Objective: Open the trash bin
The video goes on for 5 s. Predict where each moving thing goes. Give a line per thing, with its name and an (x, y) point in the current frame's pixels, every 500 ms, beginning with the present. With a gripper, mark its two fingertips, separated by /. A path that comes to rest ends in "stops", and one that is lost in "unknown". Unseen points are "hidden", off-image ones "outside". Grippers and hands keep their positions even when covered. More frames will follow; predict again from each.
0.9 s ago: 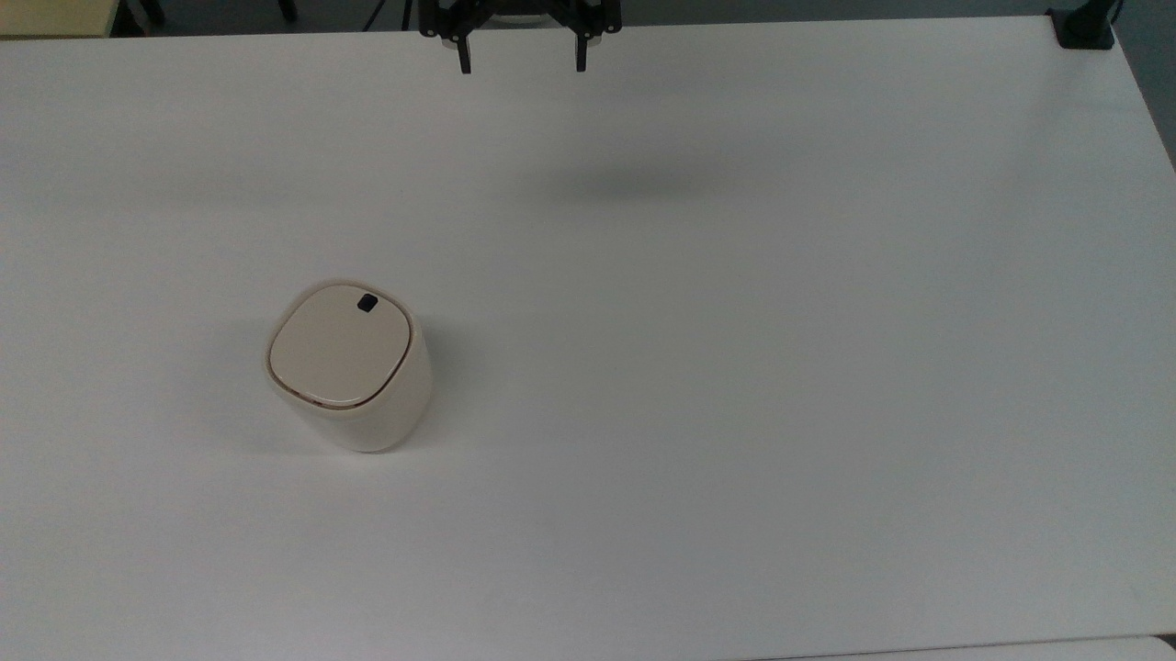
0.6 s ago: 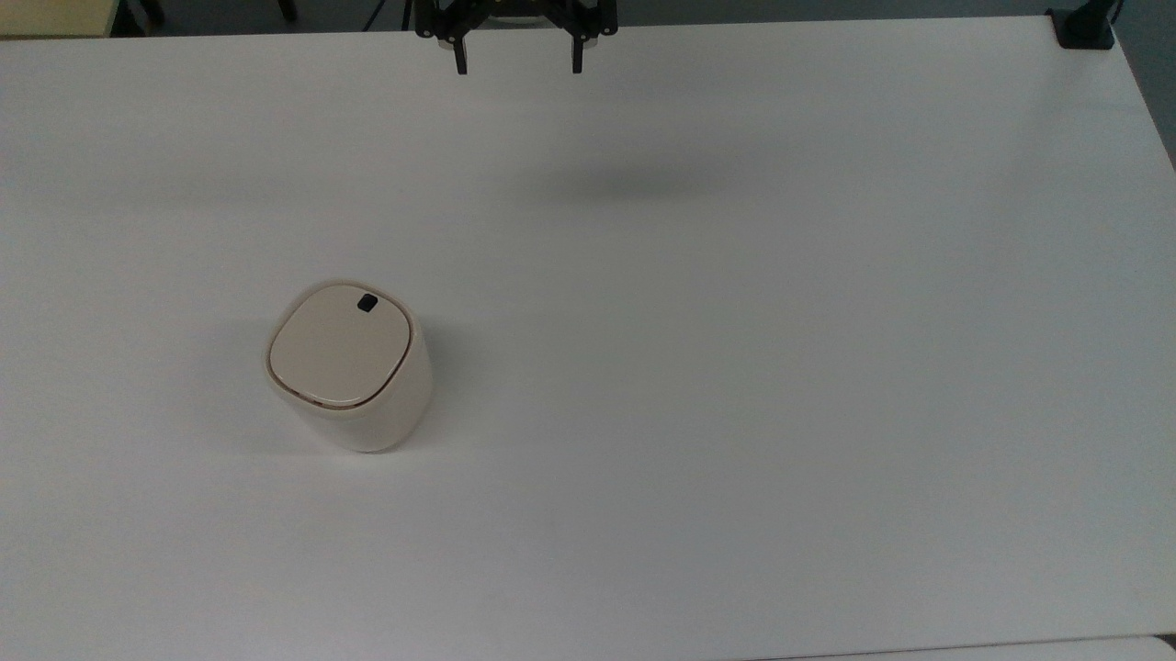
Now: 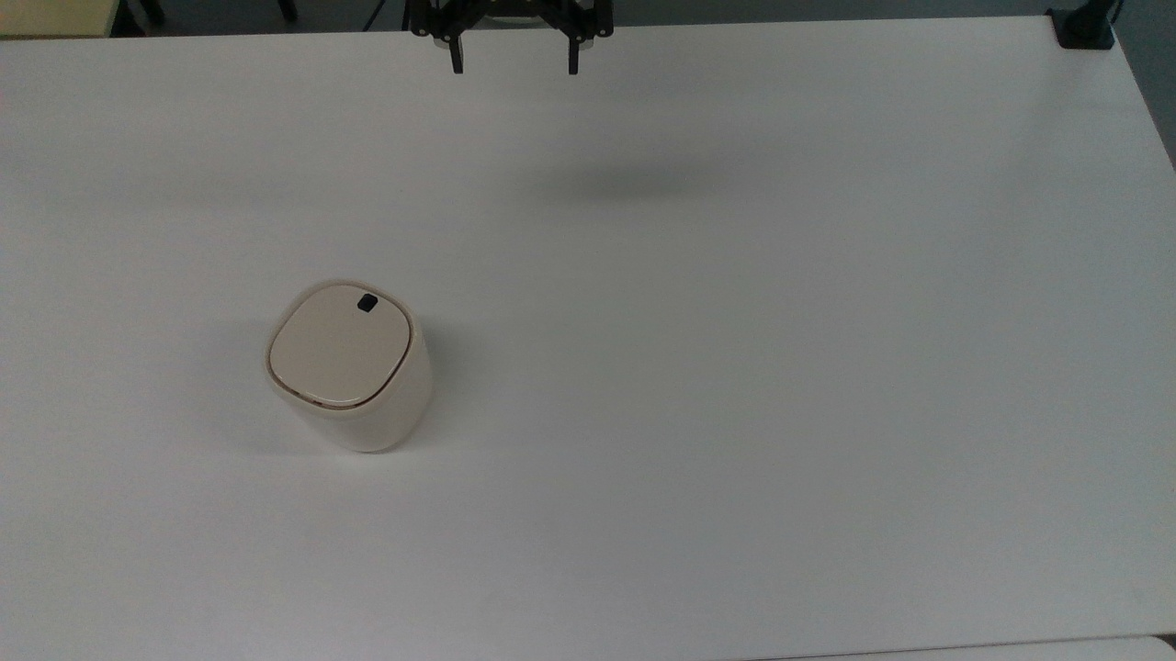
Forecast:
gripper: (464, 67)/(568, 67) (454, 64)/(558, 69) (481, 74)/(533, 77) (498, 93)/(508, 93) (426, 187)/(435, 188) (365, 280)/(369, 282) (344, 316)/(345, 316) (351, 323)/(352, 324) (355, 299)/(356, 299) (442, 218)/(445, 219) (481, 141)/(489, 142)

